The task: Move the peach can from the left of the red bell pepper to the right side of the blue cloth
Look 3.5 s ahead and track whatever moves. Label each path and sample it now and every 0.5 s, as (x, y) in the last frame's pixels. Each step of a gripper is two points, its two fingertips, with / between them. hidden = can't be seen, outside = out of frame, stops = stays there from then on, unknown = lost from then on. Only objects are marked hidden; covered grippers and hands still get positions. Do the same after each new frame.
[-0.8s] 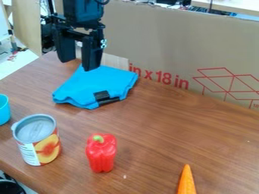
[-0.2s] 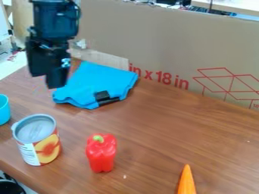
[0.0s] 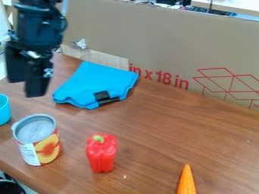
peach can: (37, 140) (37, 140) (44, 138) (61, 135) (77, 131) (104, 118) (130, 105) (152, 95)
black robot gripper: (18, 81)/(35, 96) (7, 115)/(14, 130) (8, 135)/(11, 151) (27, 133)/(34, 150) (47, 131)/(56, 150) (73, 112)/(84, 129) (98, 93)/(111, 108) (119, 79)/(133, 91)

